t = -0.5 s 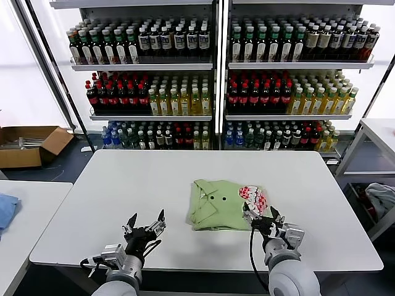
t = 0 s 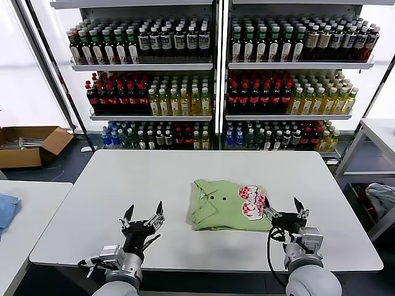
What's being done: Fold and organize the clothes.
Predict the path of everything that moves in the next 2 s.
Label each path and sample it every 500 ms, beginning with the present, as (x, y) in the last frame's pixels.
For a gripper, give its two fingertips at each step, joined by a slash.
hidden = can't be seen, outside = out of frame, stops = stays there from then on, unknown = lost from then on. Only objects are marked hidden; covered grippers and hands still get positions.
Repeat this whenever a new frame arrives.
robot's left gripper: (135, 206)/(162, 202) (130, 201)/(158, 199) (134, 198)/(162, 197) stops
robot's right gripper: (292, 201)/(264, 199) (300, 203)/(272, 202) (301, 202)/(272, 201) (299, 200)/(270, 200) (298, 200)/(270, 200)

